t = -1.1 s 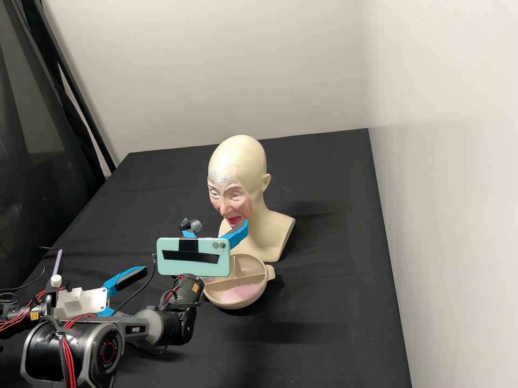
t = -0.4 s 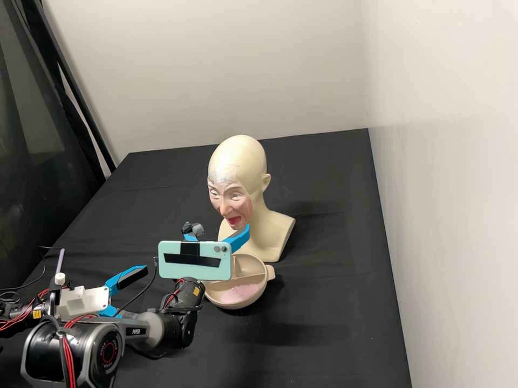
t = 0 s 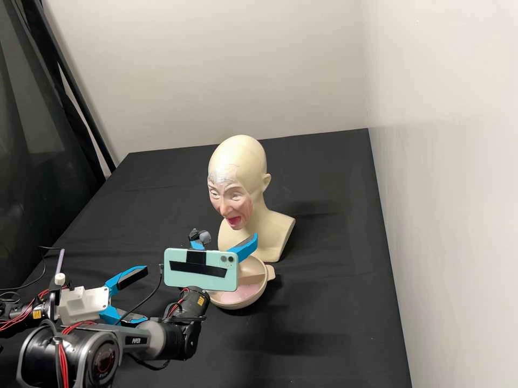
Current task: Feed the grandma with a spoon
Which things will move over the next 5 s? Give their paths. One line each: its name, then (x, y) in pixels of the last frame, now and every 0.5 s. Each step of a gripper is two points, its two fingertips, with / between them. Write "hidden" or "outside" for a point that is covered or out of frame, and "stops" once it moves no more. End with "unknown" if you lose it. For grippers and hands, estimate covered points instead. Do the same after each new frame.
right gripper: (195, 235)/(257, 233) (194, 236)/(255, 233) (200, 240)/(251, 236) (211, 258)/(253, 254) (221, 275)/(255, 271) (230, 281)/(253, 277) (240, 273)/(251, 272) (239, 264)/(249, 263) (233, 238)/(243, 238) (228, 223)/(239, 222) (225, 218)/(236, 217)

